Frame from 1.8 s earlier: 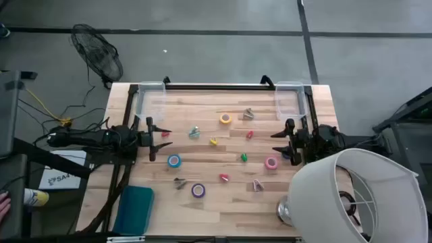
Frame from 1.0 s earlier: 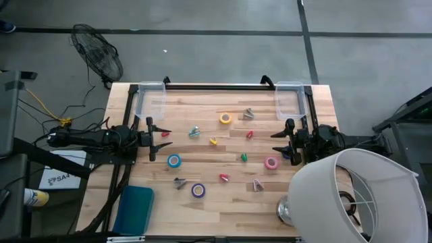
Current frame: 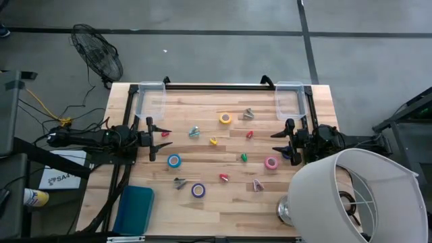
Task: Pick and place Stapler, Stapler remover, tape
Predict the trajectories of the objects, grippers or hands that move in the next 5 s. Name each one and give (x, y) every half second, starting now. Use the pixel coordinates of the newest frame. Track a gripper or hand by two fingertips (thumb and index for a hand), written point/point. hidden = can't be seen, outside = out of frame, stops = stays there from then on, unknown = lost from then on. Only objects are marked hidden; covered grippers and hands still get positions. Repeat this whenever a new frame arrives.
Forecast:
robot's right gripper: (272, 148)/(270, 137) (272, 148)/(270, 137) (272, 148)/(270, 137) (272, 148)/(270, 137) (270, 141)/(271, 130) (270, 140)/(271, 130) (271, 143)/(270, 135) (265, 140)/(266, 135) (262, 137)/(268, 135) (274, 142)/(283, 142) (278, 148)/(287, 148)

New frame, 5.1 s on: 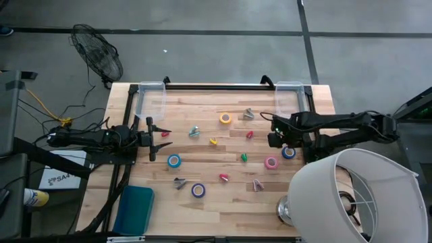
dark blue tape roll: (288, 152) (288, 152) (288, 151) (288, 151) (286, 151) (283, 151) hidden hidden hidden hidden (283, 109)
robot's right gripper: (278, 149)/(288, 149) (279, 152)/(289, 151) (281, 152)/(286, 152) (282, 151)/(284, 151) (281, 152)/(285, 152) (275, 148)/(276, 148) (268, 118)/(270, 118) (283, 103)/(285, 103) (282, 108)/(285, 108) (280, 109)/(285, 109) (279, 106)/(285, 107)

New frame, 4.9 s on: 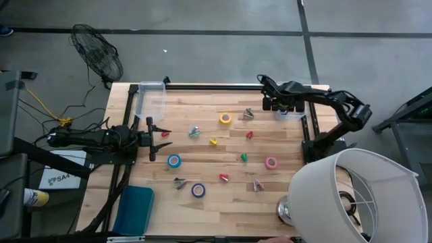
robot's right gripper: (279, 108)/(285, 108) (268, 114)/(274, 114) (269, 140)/(275, 139) (273, 156)/(280, 155) (277, 164)/(283, 162) (275, 162)/(281, 161) (273, 165)/(280, 164) (273, 159)/(275, 159) (258, 138)/(259, 138) (270, 103)/(271, 103) (284, 96)/(286, 97)

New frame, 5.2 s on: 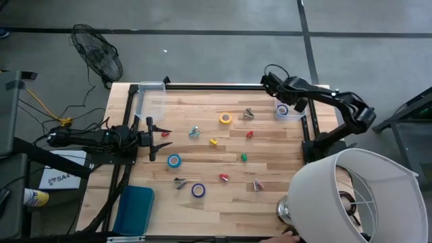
hand on the right: (287, 242)/(298, 238) (283, 241)/(295, 231) (282, 240)/(294, 227) (280, 241)/(293, 231) (277, 242)/(288, 240) outside outside outside outside outside outside
robot's right gripper: (287, 97)/(288, 98) (287, 98)/(289, 99) (284, 99)/(287, 102) (282, 97)/(287, 101) (265, 93)/(271, 94) (243, 102)/(247, 98) (224, 116)/(225, 110) (223, 125)/(224, 118) (226, 126)/(226, 118) stops

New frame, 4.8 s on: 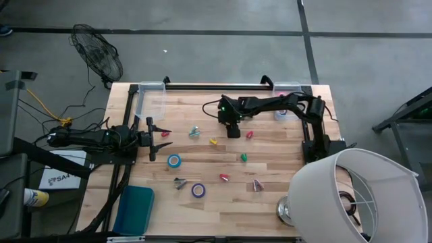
hand on the right: outside outside outside (262, 239)/(274, 228) (270, 231)/(283, 219) (273, 227)/(286, 216) (275, 226)/(288, 215) outside outside outside outside
robot's right gripper: (226, 128)/(226, 121) (227, 123)/(227, 121) (252, 103)/(253, 102) (270, 92)/(272, 92) (276, 92)/(278, 92) (279, 92)/(281, 93) (277, 92)/(282, 94) (267, 90)/(273, 89) (251, 106)/(257, 101) (247, 124)/(254, 115) (248, 125)/(254, 116)

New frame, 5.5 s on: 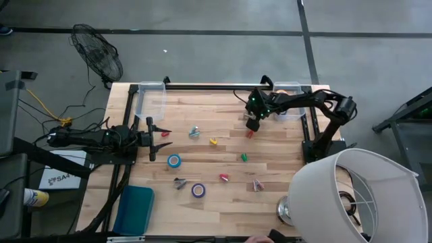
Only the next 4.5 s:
grey metal staple remover: (248, 114) (248, 114) (248, 114) (245, 117) (239, 125) (236, 134) (234, 137) (233, 135) (231, 129) (230, 130)
robot's left gripper: (172, 132)/(173, 143) (172, 132)/(173, 143) (172, 132)/(173, 143) (172, 132)/(173, 143) (172, 132)/(173, 143) (172, 132)/(173, 143) (172, 133)/(173, 143) (172, 131)/(173, 142) (189, 126)/(189, 136) (216, 124)/(215, 135)
robot's right gripper: (248, 122)/(253, 113) (246, 120)/(250, 111) (246, 120)/(249, 115) (243, 120)/(244, 117) (238, 127)/(238, 124) (236, 138)/(236, 134) (236, 140)/(237, 136) (233, 138)/(234, 134) (231, 130)/(232, 127) (231, 132)/(231, 128)

